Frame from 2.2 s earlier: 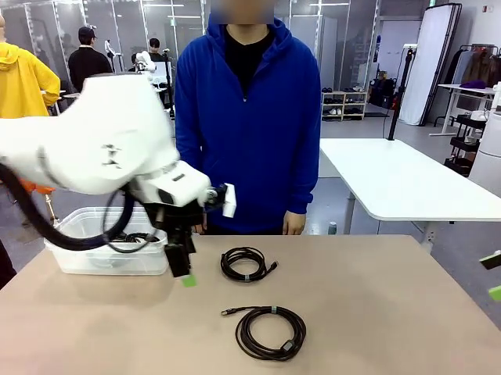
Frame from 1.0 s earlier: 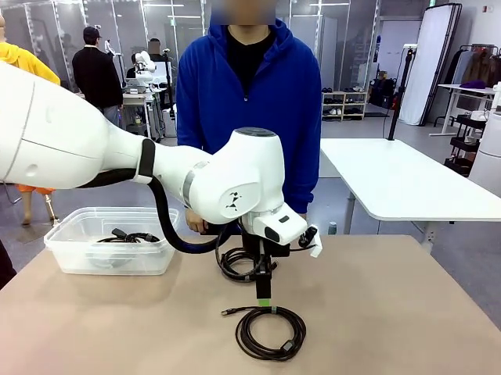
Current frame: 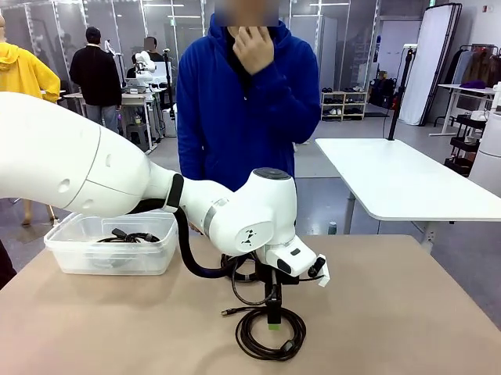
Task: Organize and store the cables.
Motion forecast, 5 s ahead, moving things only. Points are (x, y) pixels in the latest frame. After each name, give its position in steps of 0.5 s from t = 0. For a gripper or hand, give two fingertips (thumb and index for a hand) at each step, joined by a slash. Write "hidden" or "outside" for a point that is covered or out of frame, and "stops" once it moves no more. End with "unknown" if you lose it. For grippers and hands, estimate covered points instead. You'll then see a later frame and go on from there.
large coiled black cable: (269, 333) (269, 333) (269, 334) (268, 337) (268, 329) (260, 308) (238, 284) (217, 261) (182, 240) (132, 232) (114, 230)
hand on the right: (235, 47)/(241, 28) (233, 42)/(239, 27) (238, 73)/(241, 65) (273, 198)/(271, 203) (290, 230)/(294, 234) (285, 233)/(290, 236) stops
robot's left gripper: (273, 328)/(273, 298) (273, 330)/(274, 301) (273, 323)/(273, 315) (270, 319)/(271, 314) (271, 317)/(271, 314) (270, 275)/(271, 271) (268, 270)/(269, 266) (256, 260)/(257, 256) (192, 219)/(194, 216) (145, 217)/(148, 214) (125, 214)/(127, 211)

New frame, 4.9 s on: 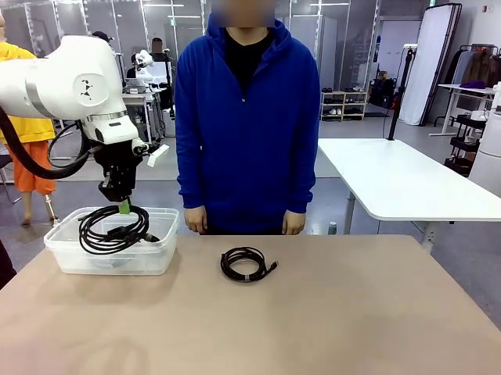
large coiled black cable: (114, 230) (116, 231) (96, 223) (100, 226) (110, 232) (112, 233) stops
robot's left gripper: (126, 214)/(129, 211) (127, 214)/(129, 212) (101, 206)/(102, 204) (110, 216)/(111, 214) (109, 223)/(113, 215) (110, 222)/(115, 211) (106, 214)/(111, 202) stops

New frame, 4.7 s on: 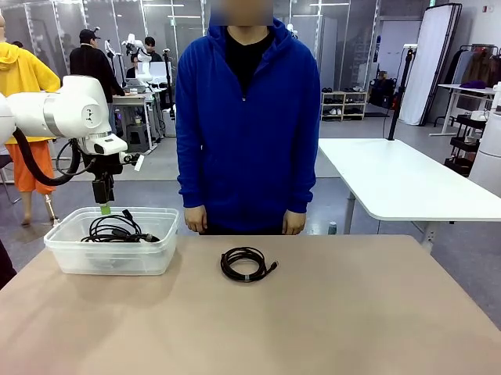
robot's left gripper: (106, 214)/(111, 202) (106, 214)/(111, 202) (86, 204)/(92, 191) (37, 225)/(43, 208) (1, 256)/(7, 235) (0, 258)/(6, 236) (8, 252)/(19, 225) (48, 234)/(70, 195) (124, 223)/(141, 194) (198, 232)/(209, 211) (202, 234)/(212, 212)
robot's right gripper: outside outside (494, 261)/outside (406, 240)/(437, 273) (345, 242)/(371, 271) (344, 243)/(370, 271) (348, 238)/(373, 266) (414, 218)/(440, 250) outside outside outside

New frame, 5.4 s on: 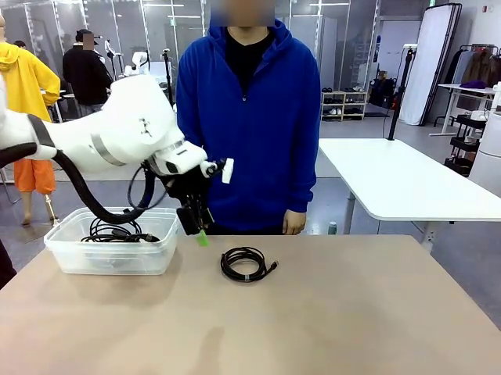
small coiled black cable: (245, 264) (245, 264) (245, 264) (245, 264) (245, 264) (245, 264) (245, 263) (244, 258) (242, 239) (238, 213) (233, 211)
robot's left gripper: (204, 244)/(210, 223) (227, 253)/(227, 234) (230, 250)/(230, 231) (238, 263)/(237, 245) (253, 277)/(249, 259) (250, 283)/(246, 264) (245, 280)/(245, 277) (247, 281)/(246, 274) (246, 254)/(245, 251) (235, 226)/(236, 223) (235, 226)/(236, 223)

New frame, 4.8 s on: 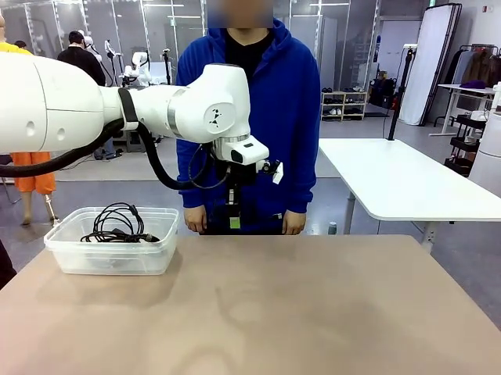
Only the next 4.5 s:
small coiled black cable: (236, 214) (228, 205) (170, 177) (128, 195) (128, 212) (135, 222) (139, 226) stops
robot's left gripper: (235, 228)/(236, 226) (224, 219)/(225, 217) (161, 195)/(163, 192) (123, 214)/(125, 211) (122, 230)/(125, 225) (122, 229)/(127, 217) (118, 226)/(126, 208) stops

